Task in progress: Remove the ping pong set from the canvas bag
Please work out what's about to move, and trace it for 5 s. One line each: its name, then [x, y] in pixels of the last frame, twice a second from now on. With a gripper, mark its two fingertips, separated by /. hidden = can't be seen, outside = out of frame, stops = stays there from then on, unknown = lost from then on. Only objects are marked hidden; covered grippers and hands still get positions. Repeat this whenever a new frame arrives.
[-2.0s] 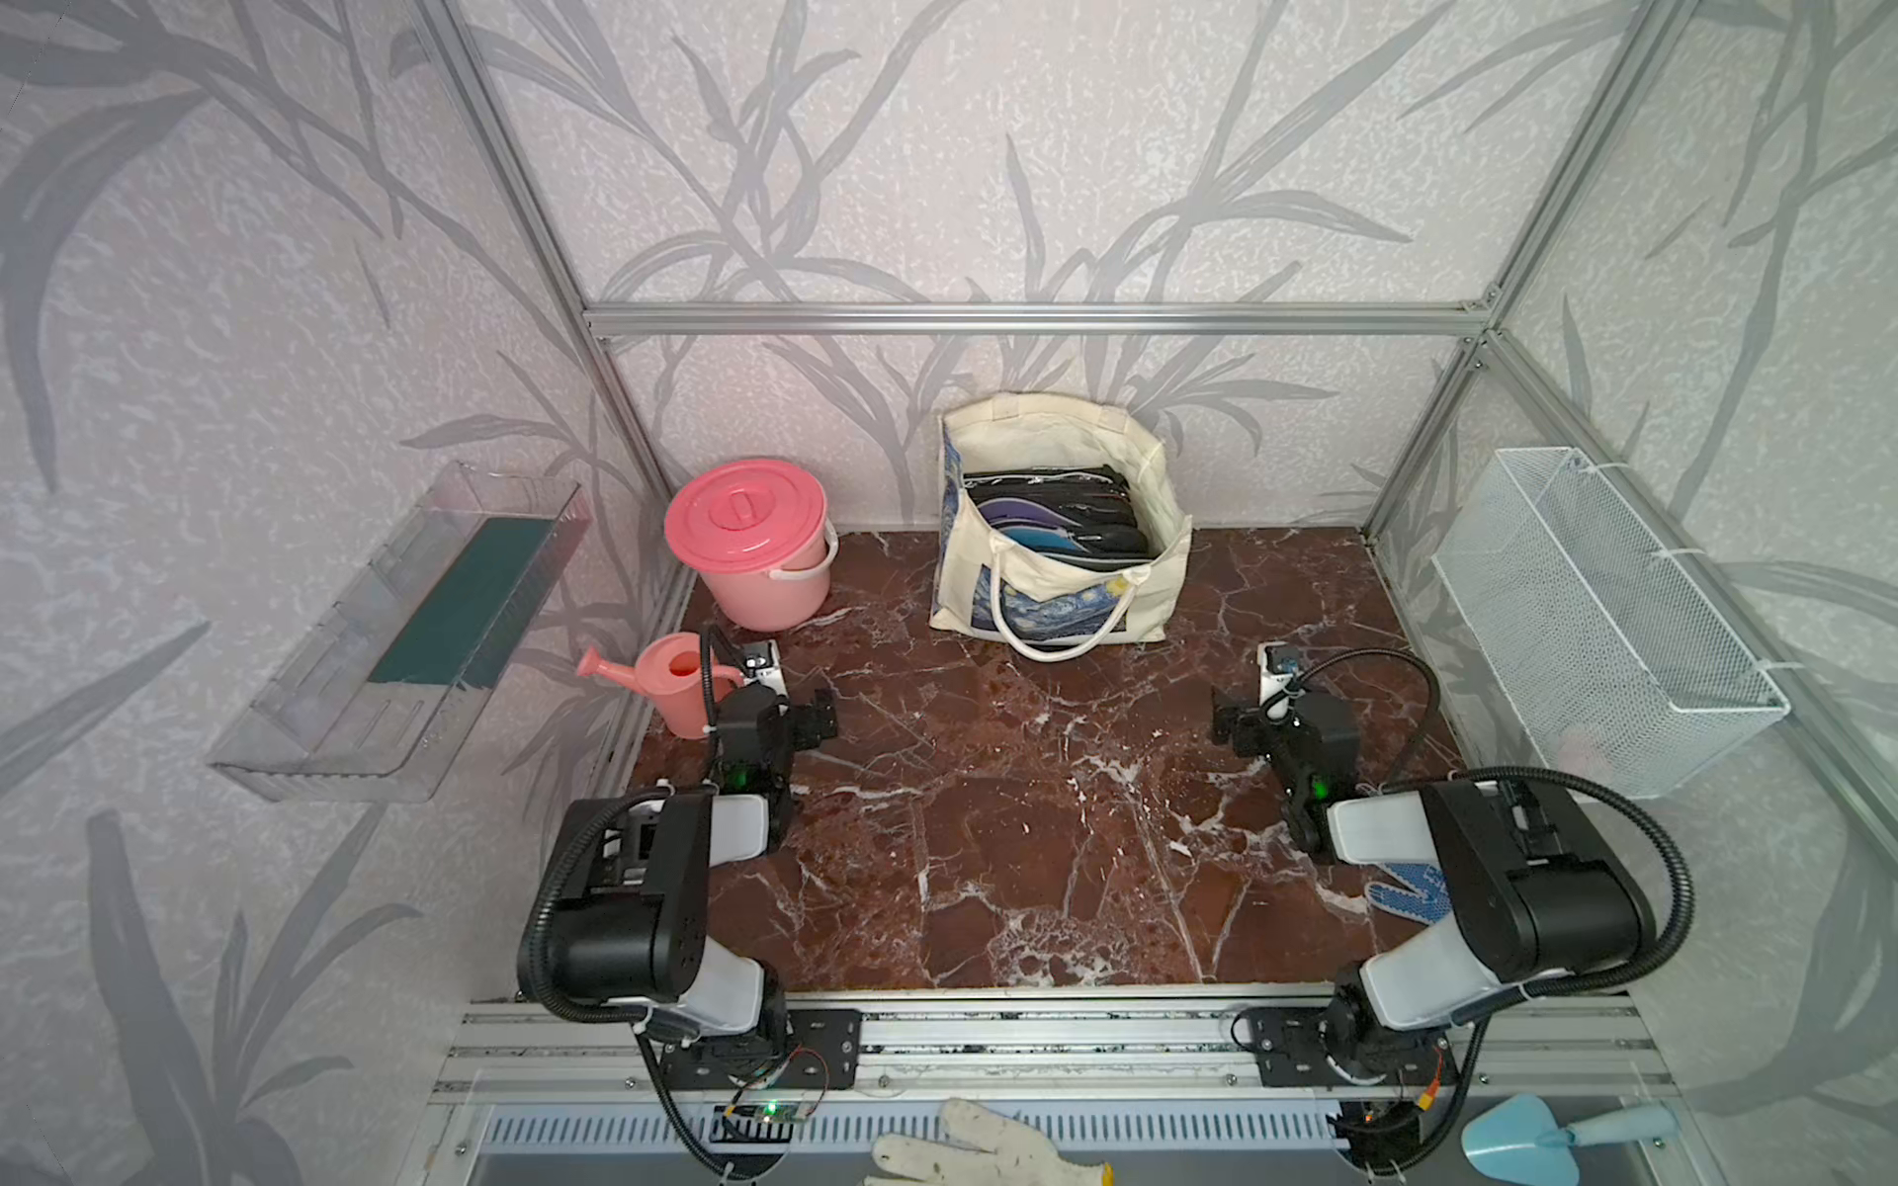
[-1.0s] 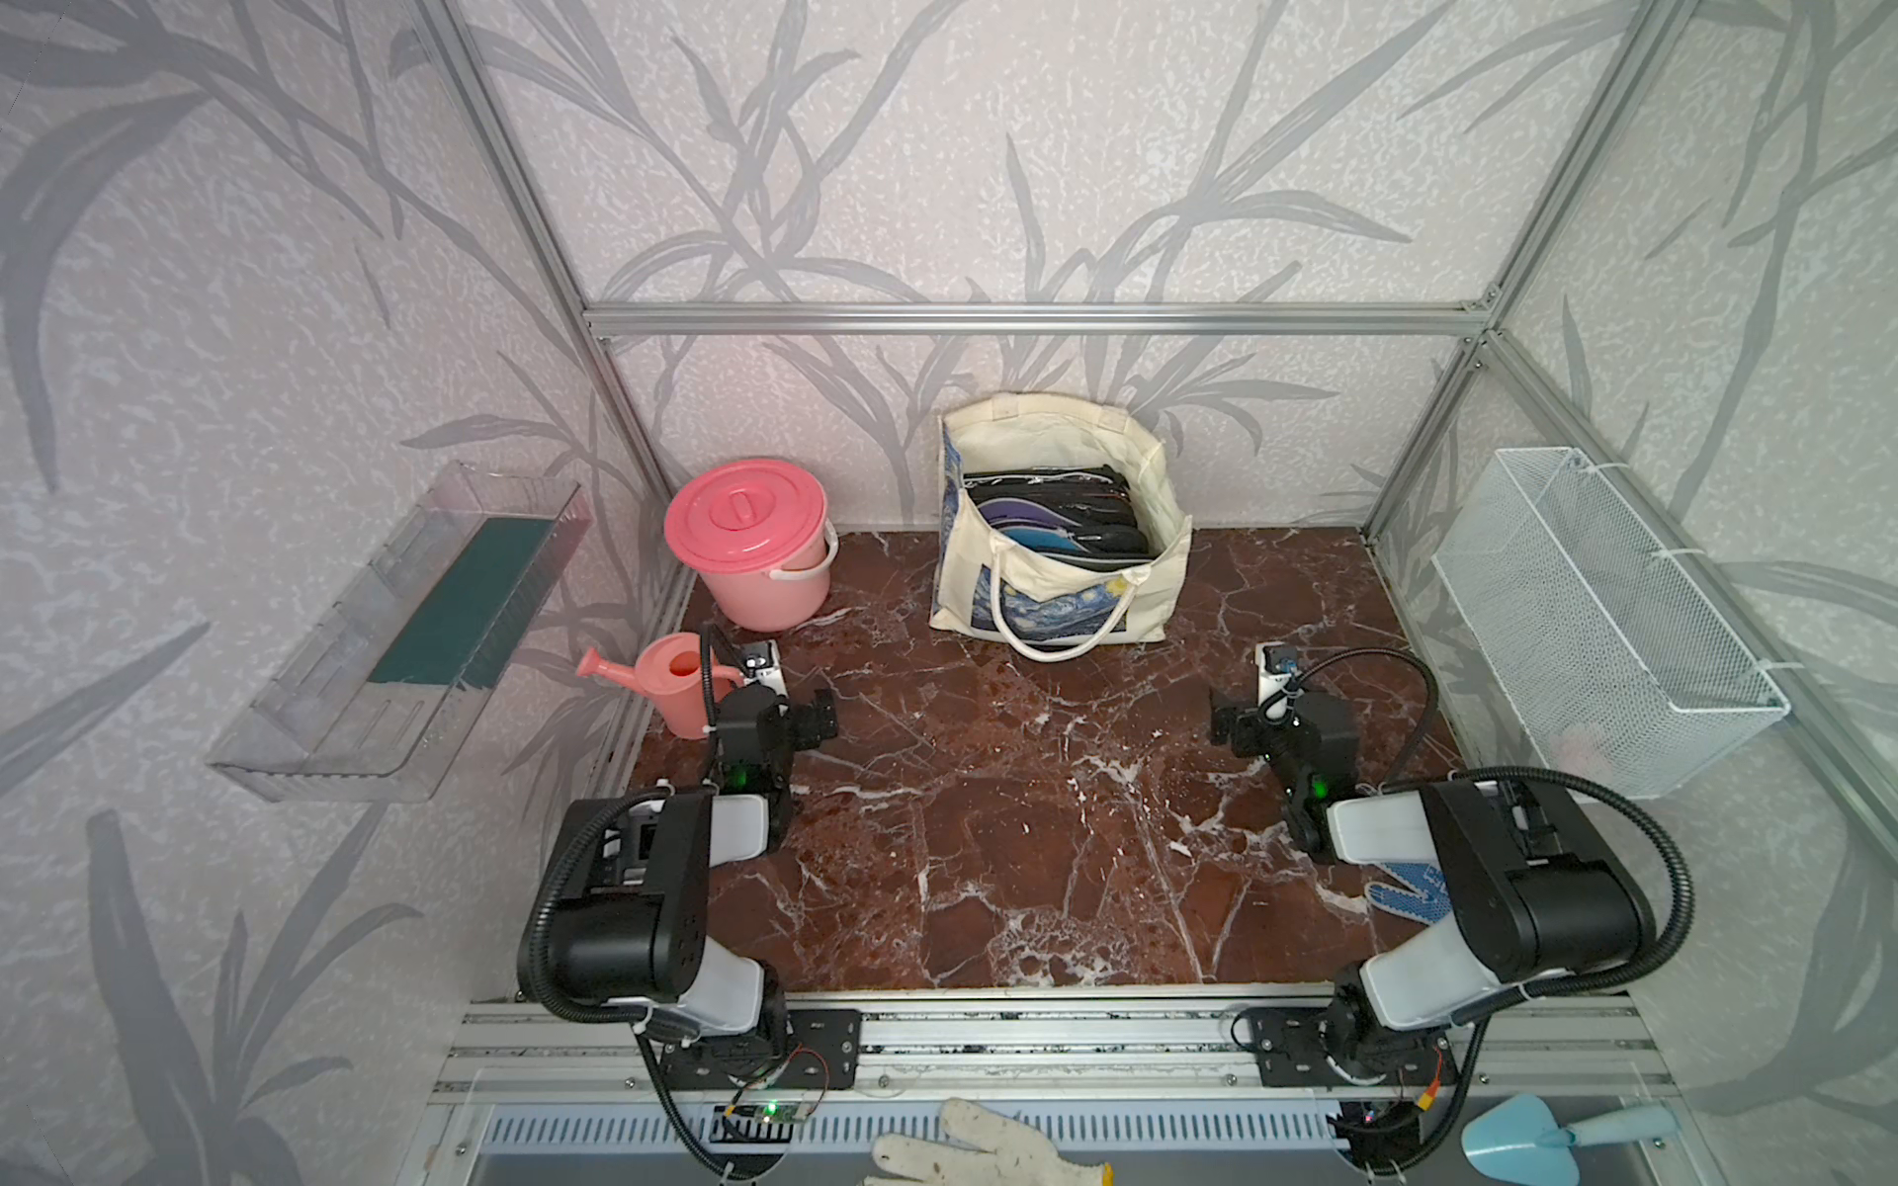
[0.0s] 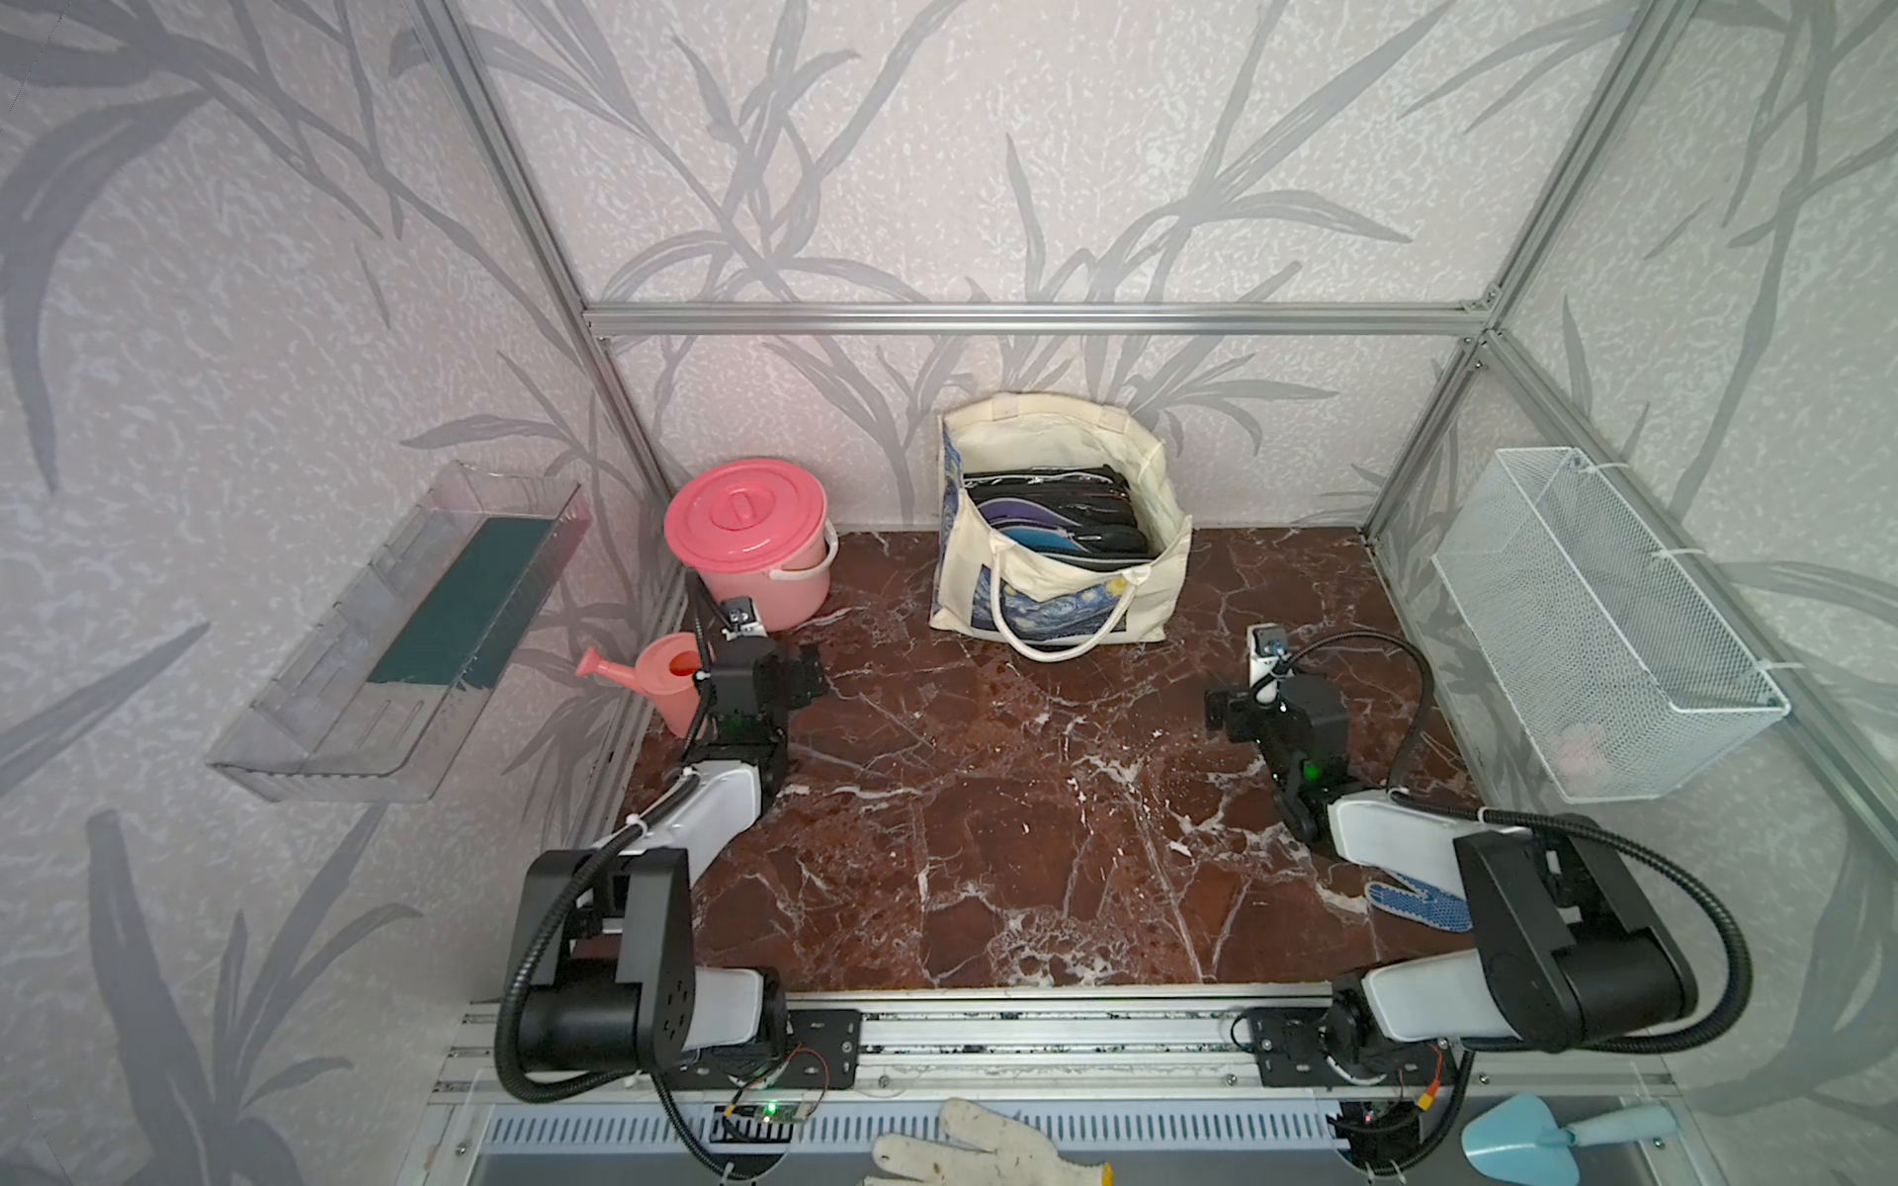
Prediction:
cream canvas bag with blue print: [1059, 528] [1059, 528] [1059, 528] [1058, 528] [1056, 530] [1036, 563] [1009, 608] [996, 629] stops
blue paddle case: [1044, 546] [1044, 546] [1044, 546] [1044, 546] [1044, 548] [1011, 577] [967, 616] [946, 635] stops
purple paddle case: [1041, 525] [1041, 525] [1041, 525] [1041, 525] [1043, 527] [1019, 556] [985, 596] [970, 614] stops
robot's left gripper: [726, 662]/[801, 645] [743, 551]/[825, 523] [862, 531]/[938, 510] [922, 522]/[992, 500] [983, 529]/[985, 529] [929, 560]/[930, 559] [863, 574]/[864, 573] [774, 564]/[833, 528] [759, 657]/[818, 614] [821, 664]/[871, 624] [873, 655]/[892, 639]
robot's right gripper: [1210, 675]/[1285, 665] [1176, 562]/[1263, 543] [1148, 507]/[1230, 491] [1160, 531]/[1227, 525] [1166, 537]/[1186, 536] [1142, 609]/[1147, 608] [1027, 699]/[1032, 697] [1053, 681]/[1123, 650] [1114, 612]/[1188, 598] [1077, 565]/[1143, 555] [1089, 572]/[1115, 568]

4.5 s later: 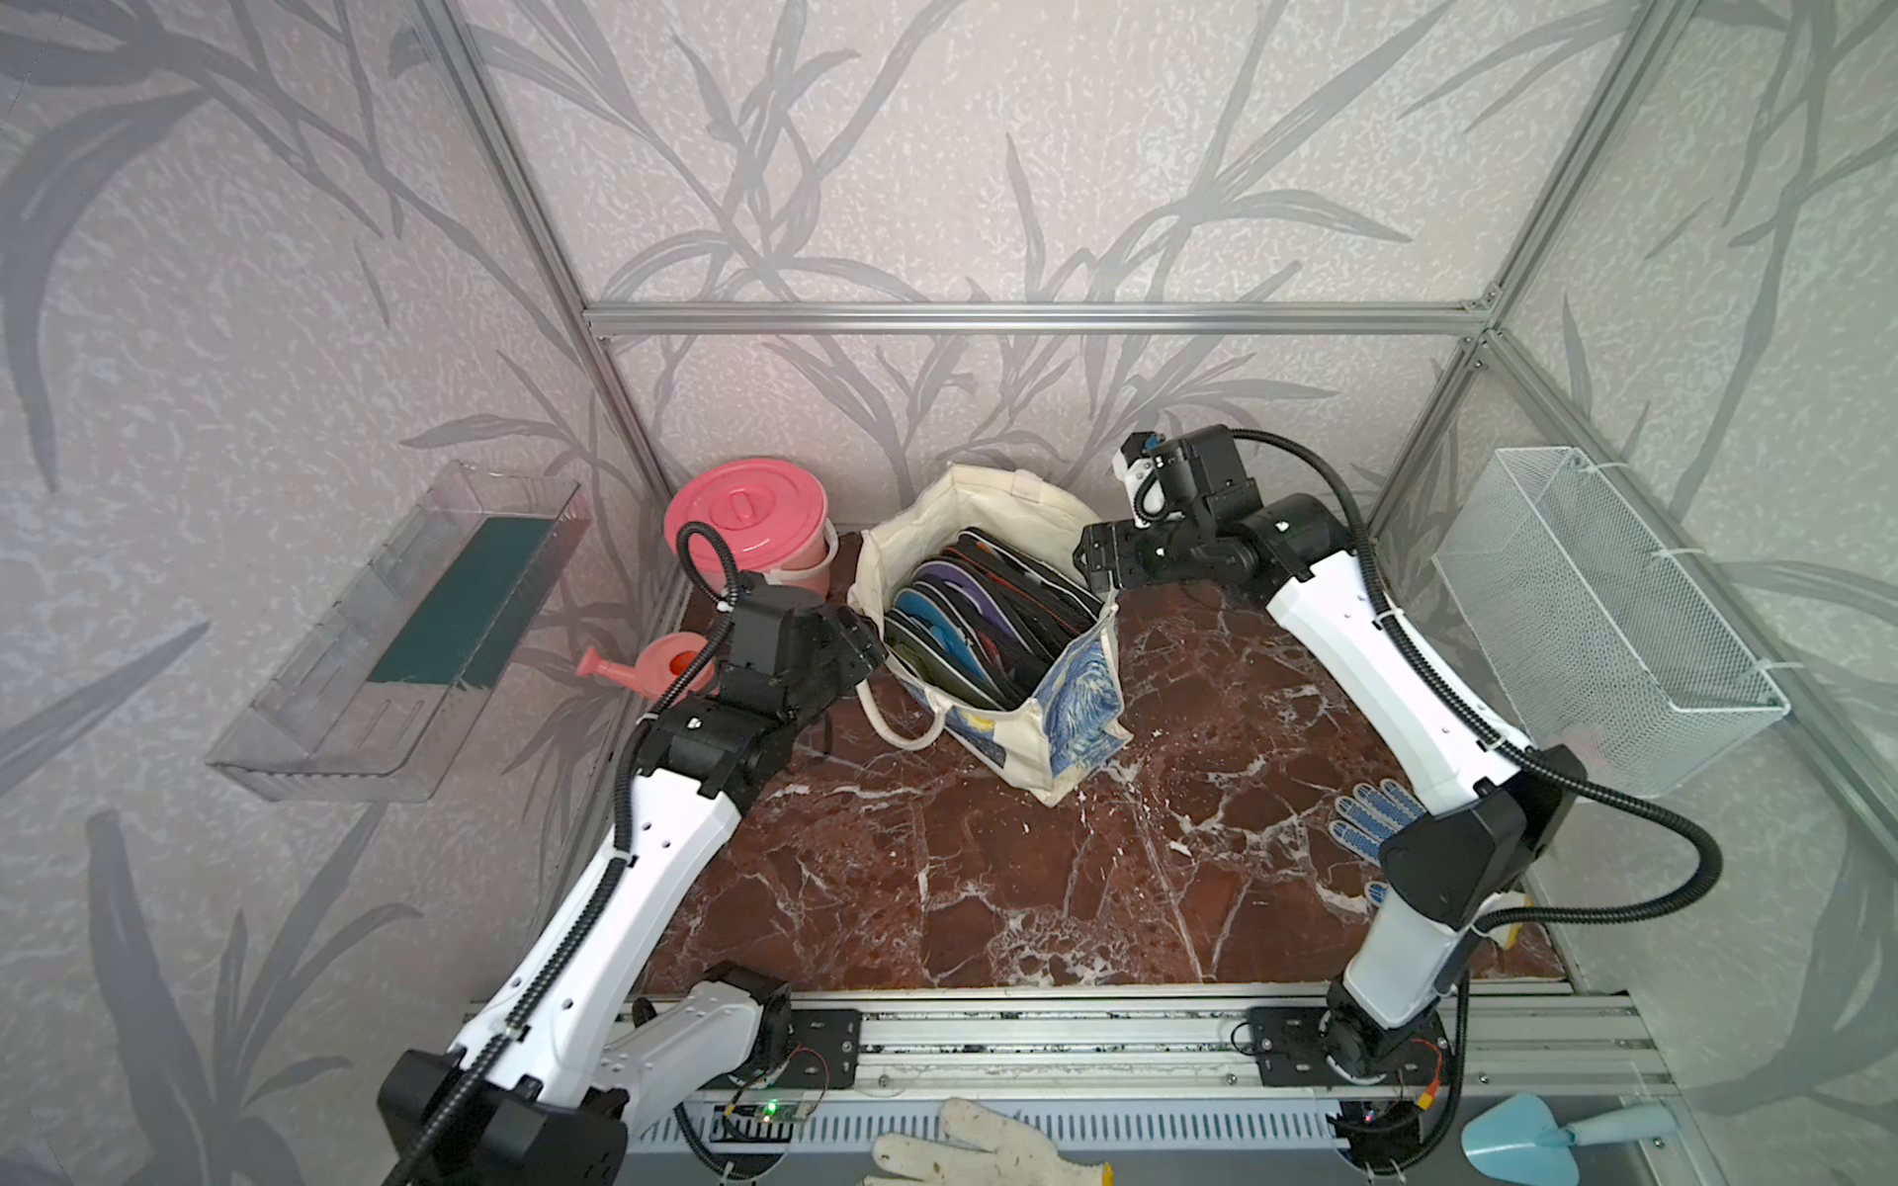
robot's left gripper: [825, 662]/[872, 624] [878, 652]/[889, 643] [840, 592]/[841, 591] [816, 588]/[849, 557] [838, 653]/[874, 618] [892, 696]/[894, 695] [892, 727]/[894, 726] stops
robot's right gripper: [1076, 559]/[1142, 550] [1094, 573]/[1109, 570] [1082, 619]/[1088, 617] [1039, 637]/[1084, 622] [1045, 632]/[1100, 613] [1083, 687]/[1087, 686] [1067, 690]/[1107, 674] [964, 592]/[1030, 556] [941, 606]/[978, 586] [923, 616]/[955, 602] [915, 614]/[941, 603]

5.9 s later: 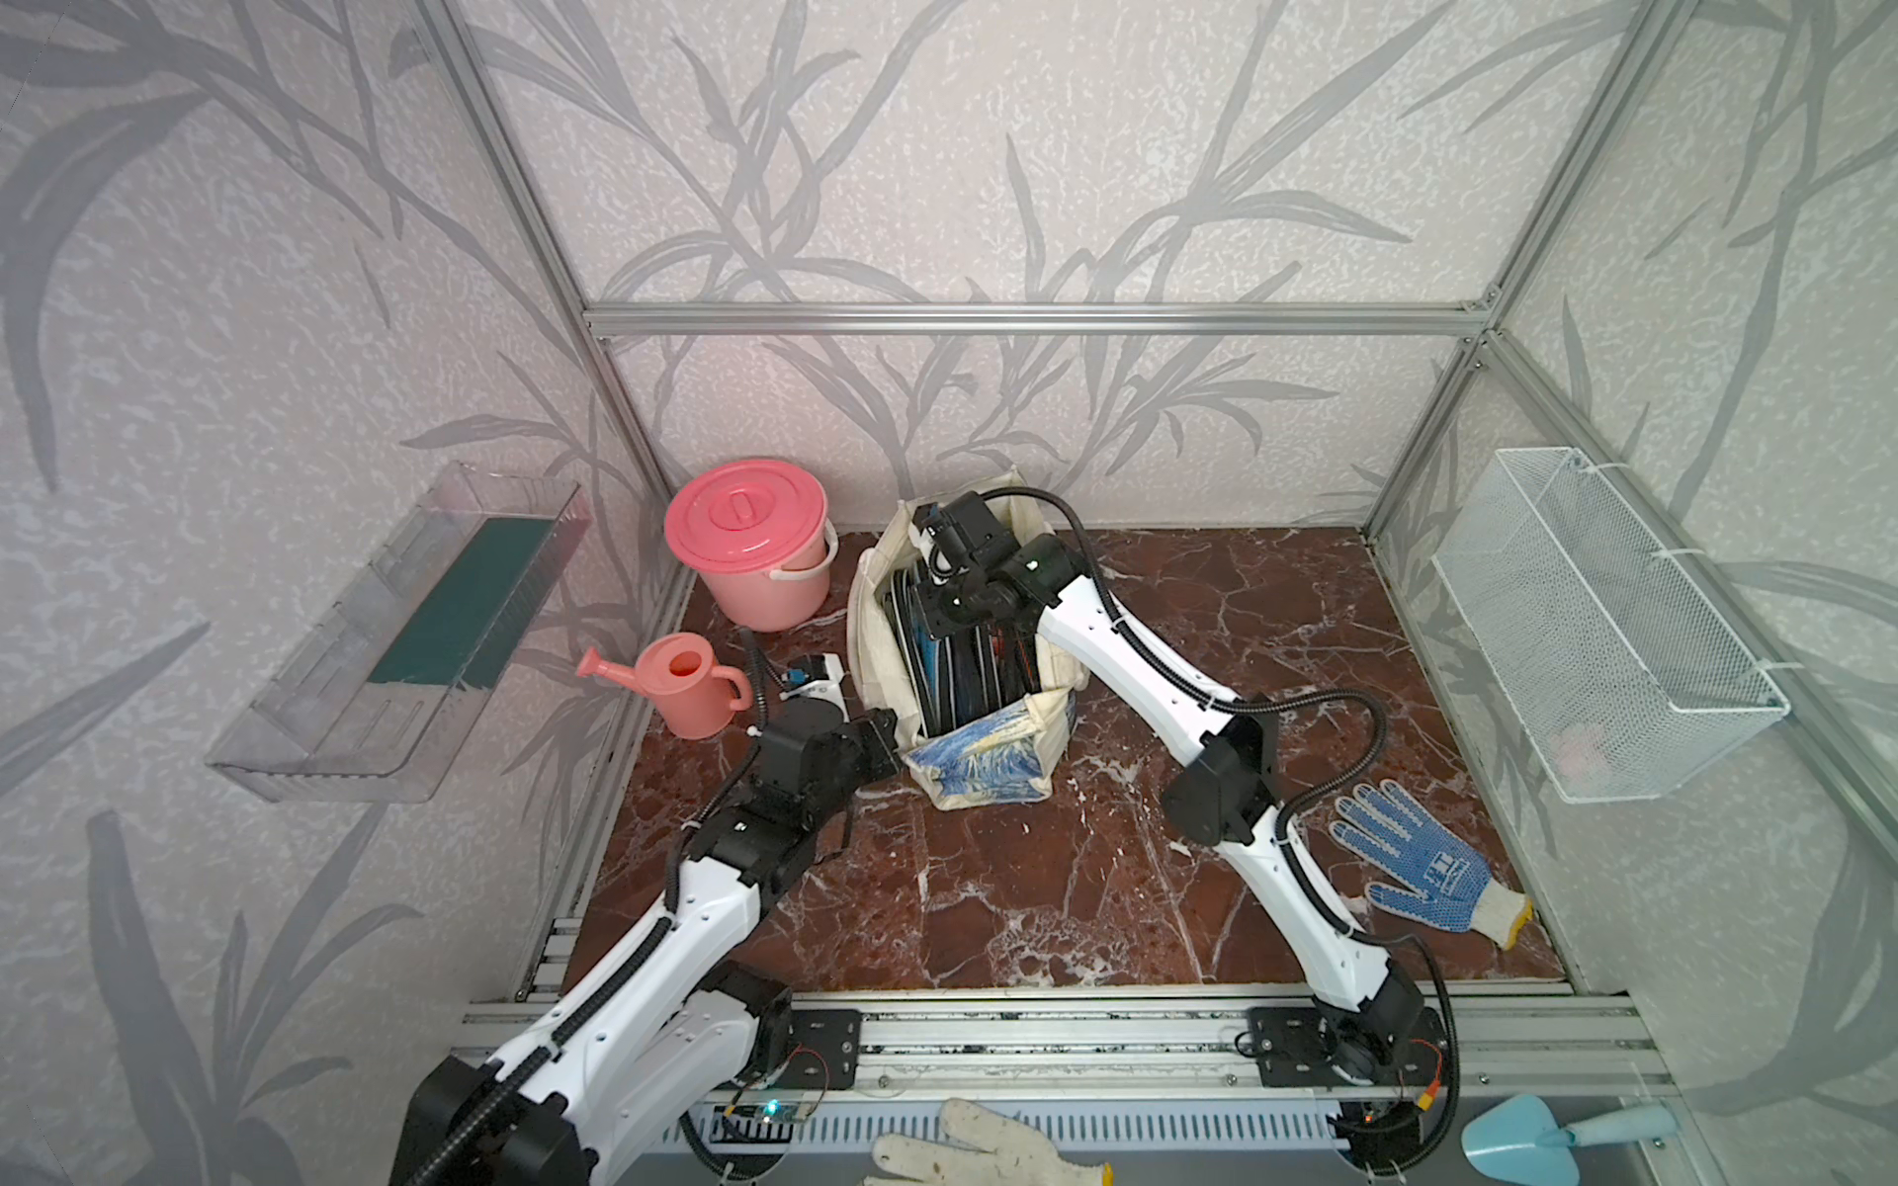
blue paddle case: [934, 643] [934, 643] [937, 629] [966, 582] [1078, 522] [1158, 504] [1107, 535] [1073, 552] [1079, 562] [1079, 577] [1074, 581]
robot's left gripper: [892, 716]/[894, 715] [885, 718]/[887, 717] [879, 718]/[881, 717] [873, 718]/[875, 717] [864, 720]/[866, 720] stops
robot's right gripper: [920, 614]/[930, 611] [925, 613]/[930, 612] [936, 599]/[942, 597] [971, 541]/[978, 540] [1110, 459]/[1116, 459] [1180, 446]/[1185, 448] [1127, 482]/[1131, 483] [1077, 505]/[1080, 506] [1109, 523]/[1112, 524] [1125, 557]/[1129, 559] [1112, 564]/[1148, 576]

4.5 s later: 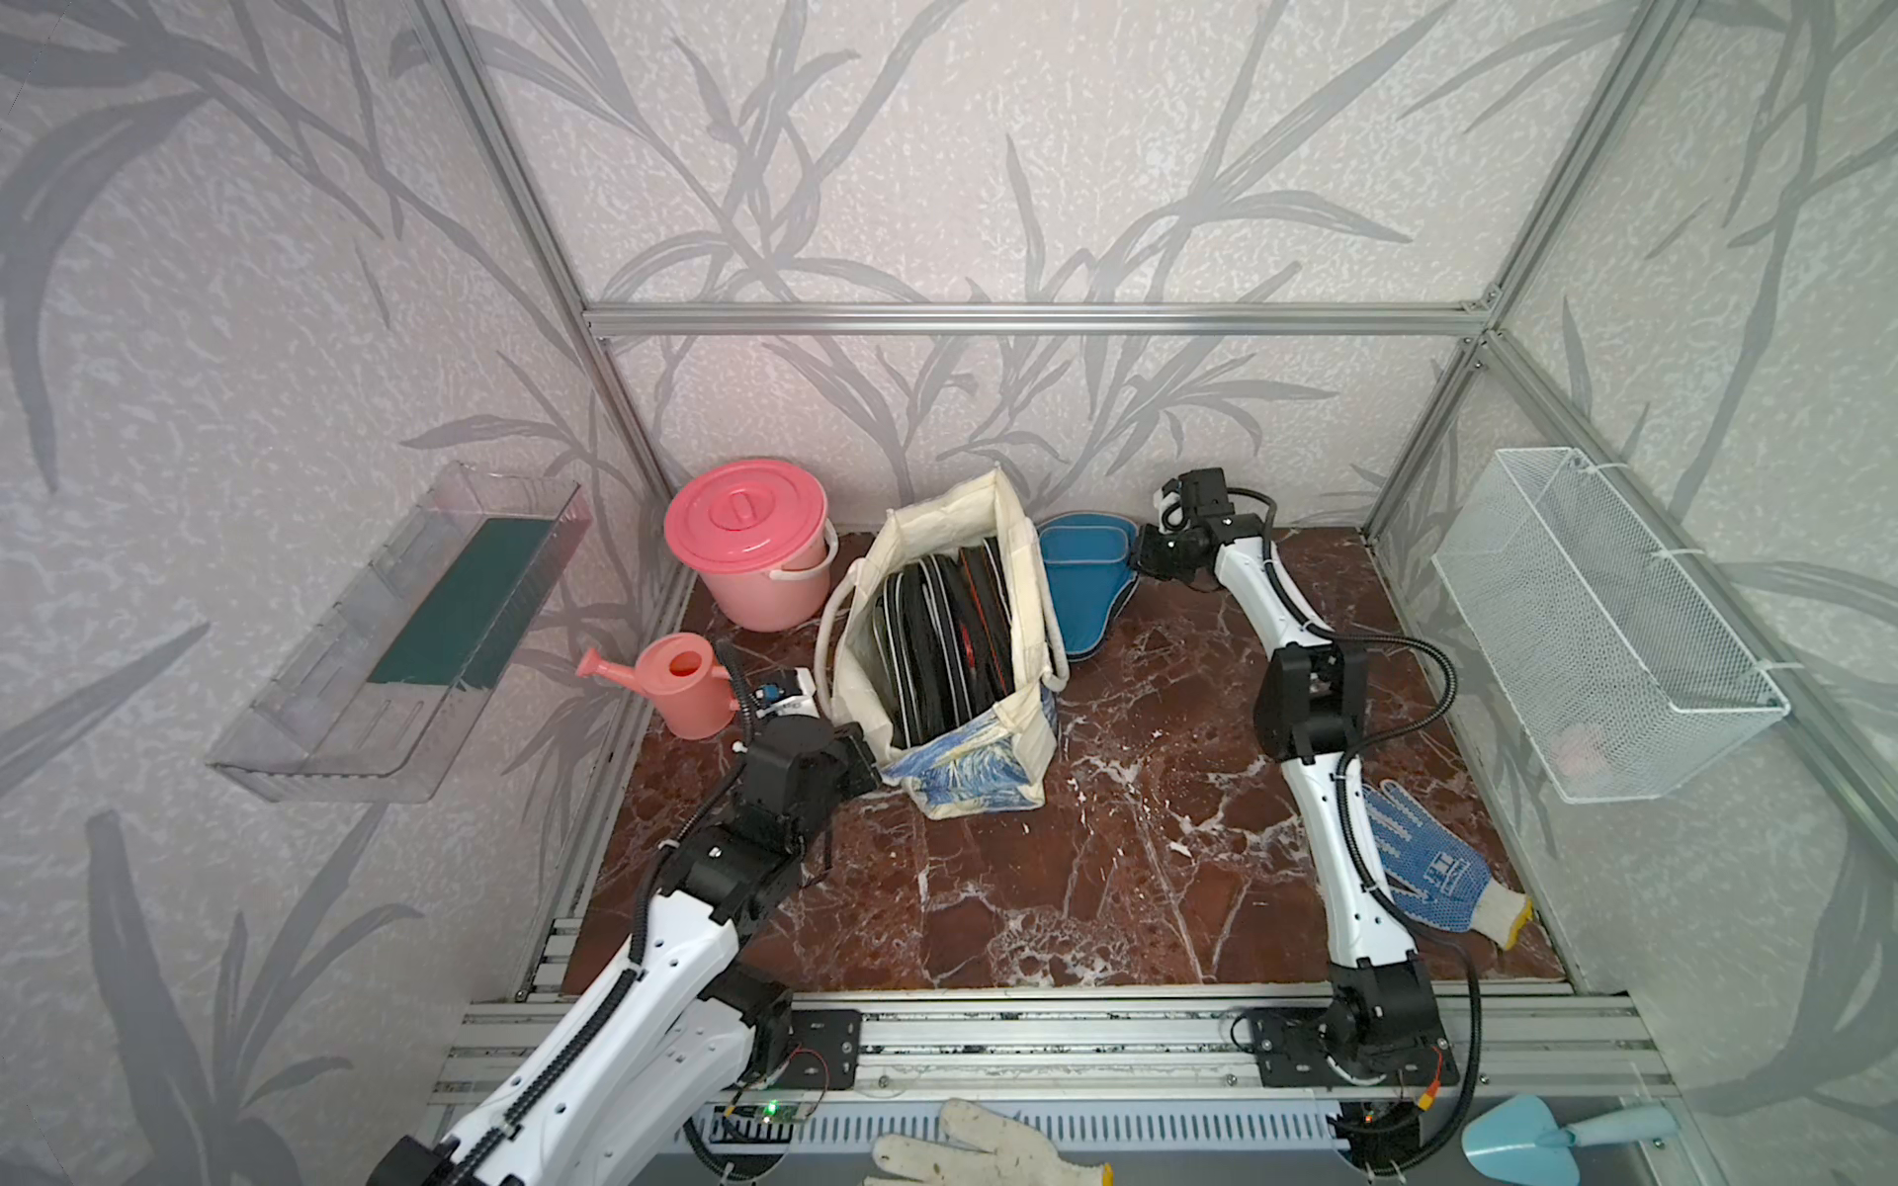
robot's right gripper: [1125, 560]/[1129, 561] [1111, 564]/[1149, 576] [1102, 523]/[1160, 533] [967, 542]/[1034, 511] [934, 613]/[973, 588] [920, 620]/[951, 602] [925, 632]/[952, 618] [926, 638]/[948, 627] [938, 629]/[943, 627] [939, 617]/[944, 615] [947, 590]/[953, 588]

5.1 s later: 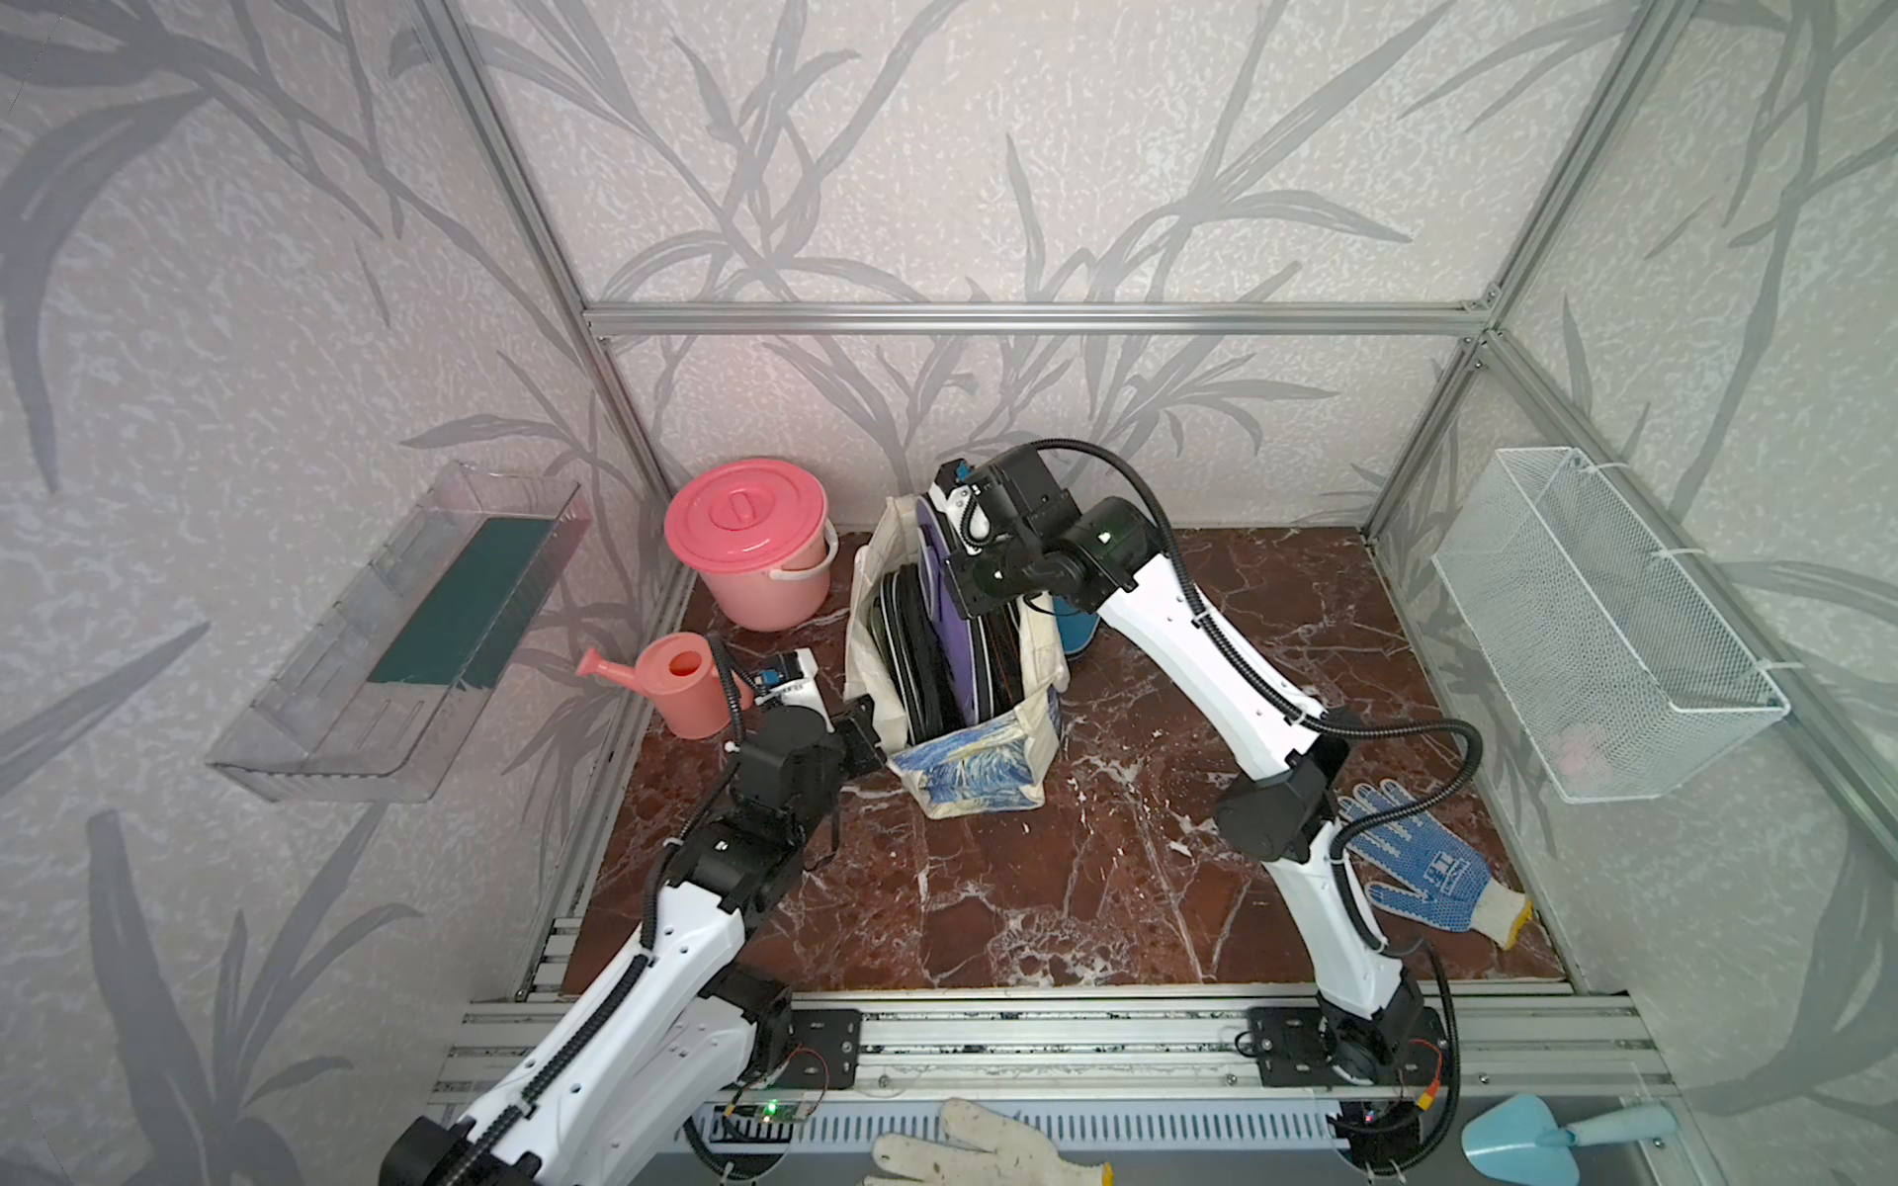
purple paddle case: [949, 605] [967, 569] [1027, 511] [1075, 478] [1094, 480] [1093, 509] [1091, 518] [1106, 540] [1113, 557] [1119, 568] [1121, 575]
robot's right gripper: [950, 581]/[955, 579] [970, 542]/[976, 540] [1043, 472]/[1049, 471] [1098, 449]/[1103, 450] [1112, 451]/[1116, 452] [1101, 485]/[1106, 487] [1099, 497]/[1103, 498] [1129, 521]/[1133, 523] [1149, 556]/[1152, 558] [1150, 574]/[1162, 581] [1142, 586]/[1185, 609]

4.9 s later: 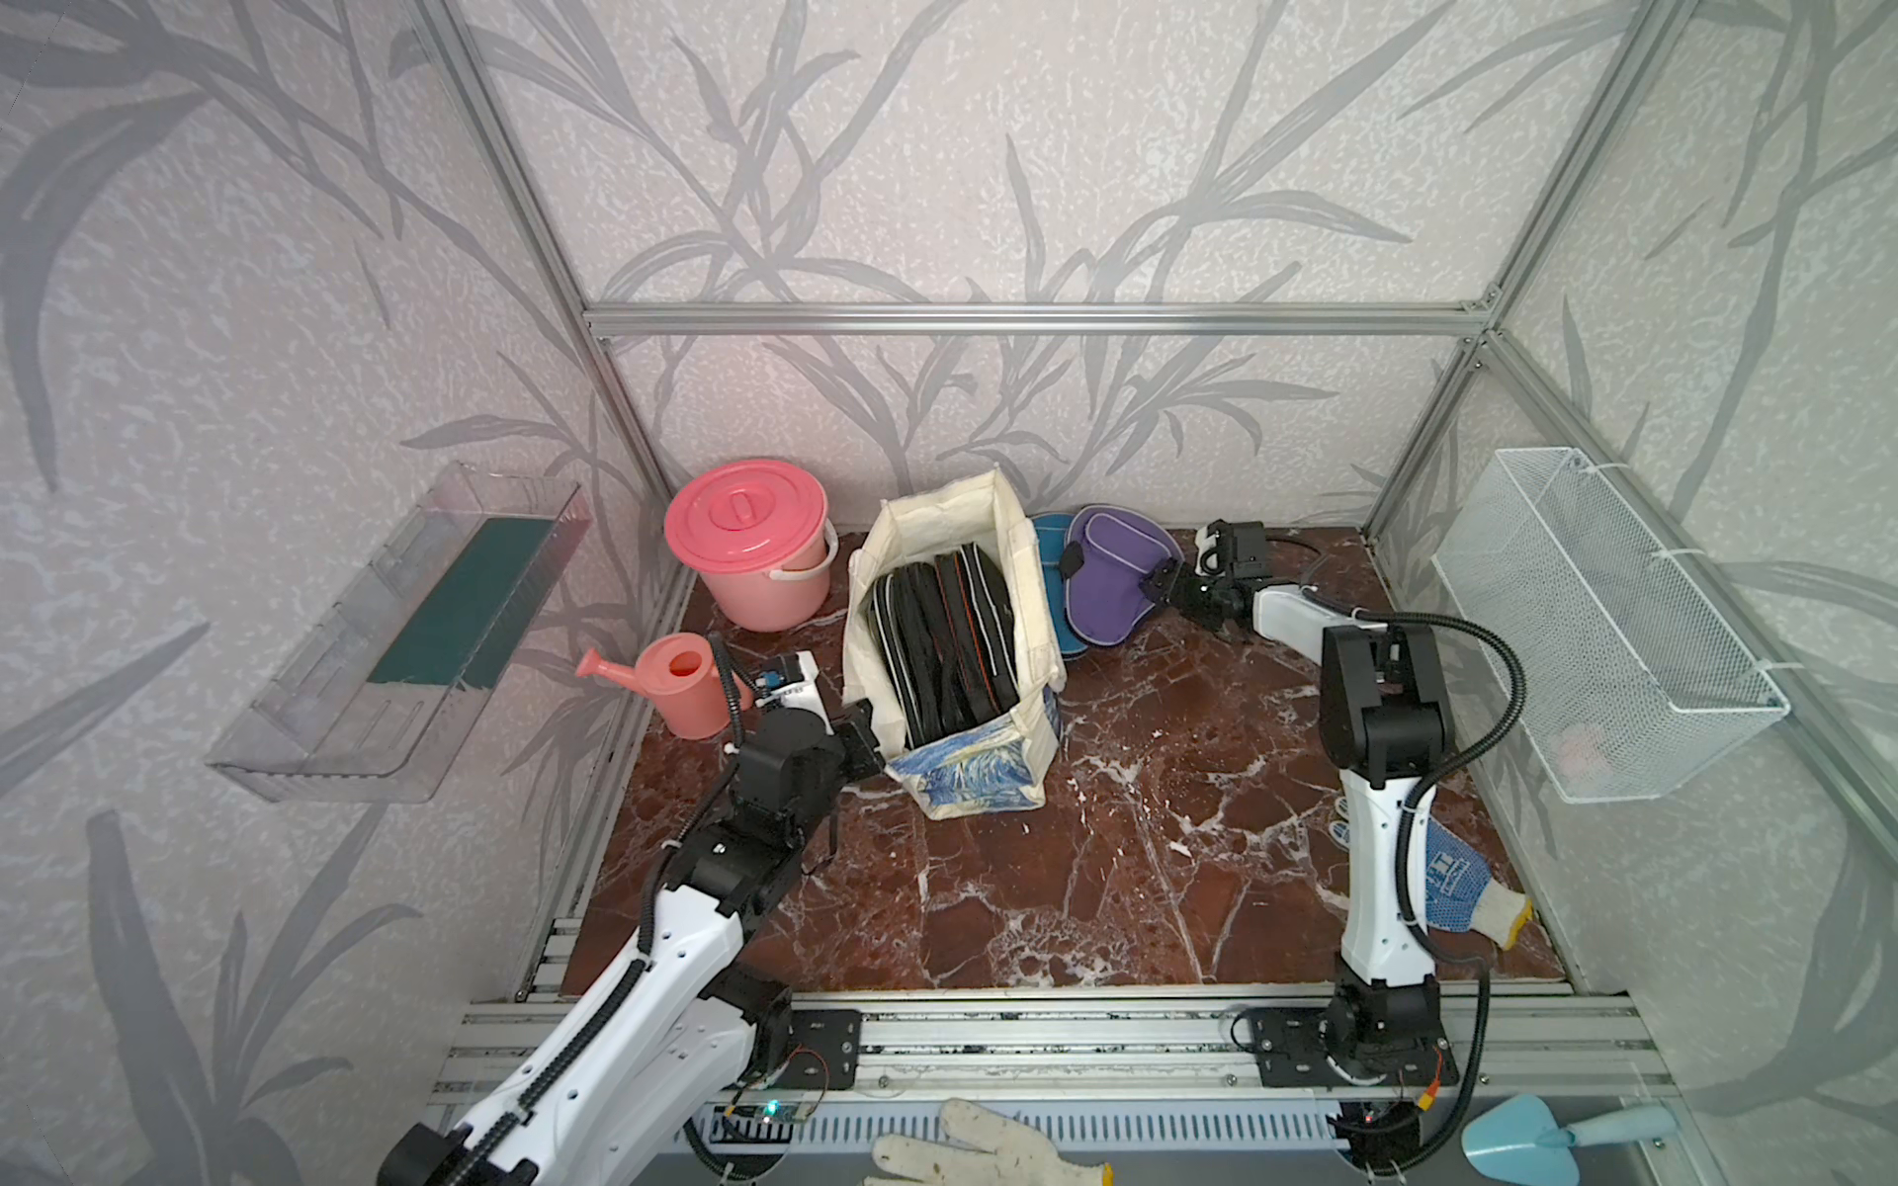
robot's right gripper: [1141, 582]/[1181, 603] [1116, 529]/[1168, 541] [1011, 533]/[1075, 513] [927, 571]/[991, 527] [906, 604]/[963, 567] [956, 600]/[1000, 581] [958, 603]/[1001, 584] [950, 614]/[994, 593] [979, 616]/[1011, 601] stops

